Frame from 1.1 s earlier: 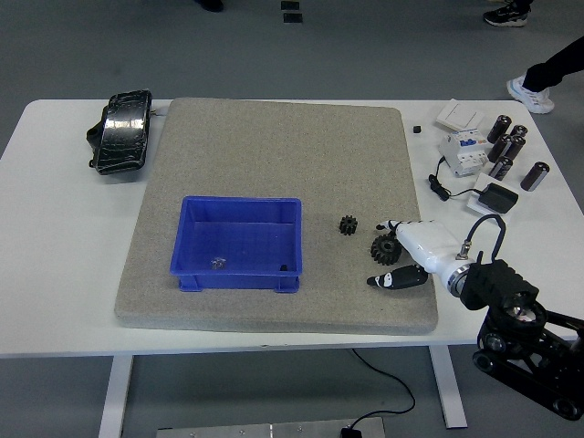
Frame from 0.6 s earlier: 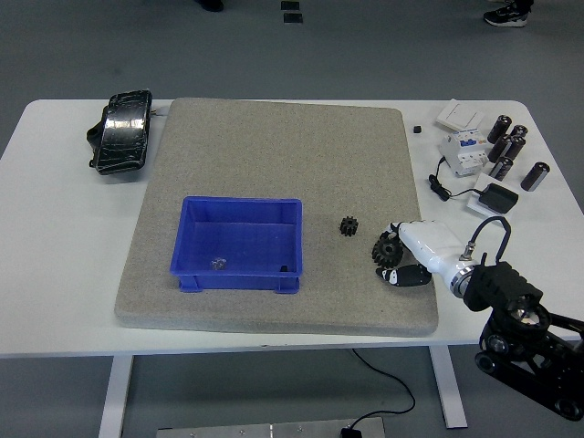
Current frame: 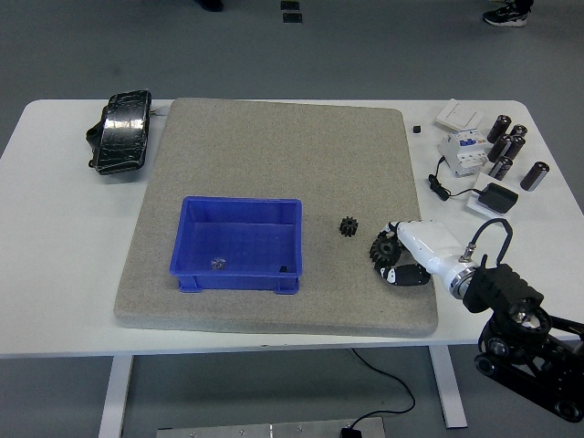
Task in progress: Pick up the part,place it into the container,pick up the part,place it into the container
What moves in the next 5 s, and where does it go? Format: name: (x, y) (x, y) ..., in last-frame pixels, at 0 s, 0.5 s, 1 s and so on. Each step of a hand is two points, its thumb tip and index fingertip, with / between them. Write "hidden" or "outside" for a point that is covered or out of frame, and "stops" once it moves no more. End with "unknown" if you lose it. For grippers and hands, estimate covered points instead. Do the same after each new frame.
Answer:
large black gear: (385, 251) (329, 201) (253, 203) (272, 252) (286, 275) stops
small black gear: (349, 225) (349, 225) hidden hidden hidden (349, 225) (349, 225) (349, 226) (349, 228) (348, 225) (321, 198)
white and black robot hand: (376, 267)/(382, 234) (318, 219)/(324, 183) (245, 225)/(244, 185) (259, 237)/(254, 198) (277, 211)/(270, 177) (328, 209)/(325, 178) (339, 233)/(335, 205) (347, 238)/(342, 213) (347, 237)/(340, 217) (346, 234)/(339, 214) (321, 207)/(313, 186)

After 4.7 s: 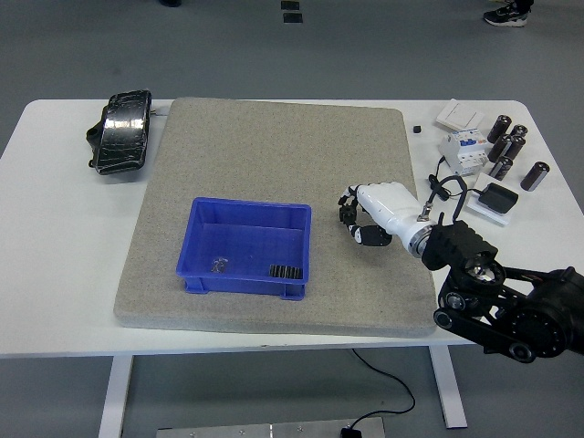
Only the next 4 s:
small black gear: (348, 214) (304, 188) (276, 245) (281, 238) stops
white and black robot hand: (347, 222)/(340, 203) (304, 198)/(295, 175) (271, 245)/(262, 213) (282, 209)/(279, 167) (342, 174)/(349, 136) (438, 170)/(432, 136) (489, 169)/(461, 138) (501, 161)/(466, 133) (517, 150)/(485, 121)

